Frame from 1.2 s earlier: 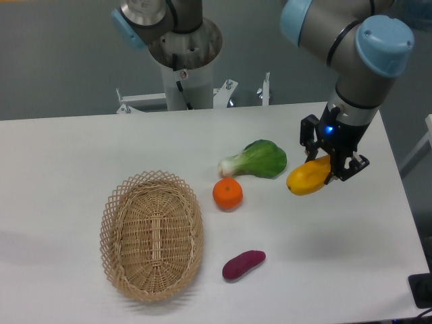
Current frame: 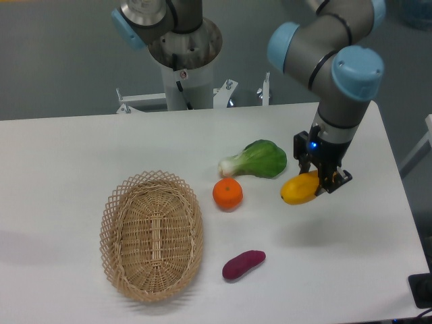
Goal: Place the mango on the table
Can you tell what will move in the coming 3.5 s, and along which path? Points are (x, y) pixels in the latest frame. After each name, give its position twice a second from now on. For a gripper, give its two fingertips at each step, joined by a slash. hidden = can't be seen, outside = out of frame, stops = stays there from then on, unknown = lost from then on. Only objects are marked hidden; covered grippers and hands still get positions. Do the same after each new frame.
yellow mango: (305, 187) (315, 195) (314, 197) (312, 199) stops
gripper: (314, 191)/(303, 179) (332, 199)/(322, 187) (320, 200)/(310, 188) (319, 201)/(308, 188) (327, 206)/(306, 181) (352, 209)/(327, 182) (376, 200)/(346, 168) (398, 168)/(366, 137)

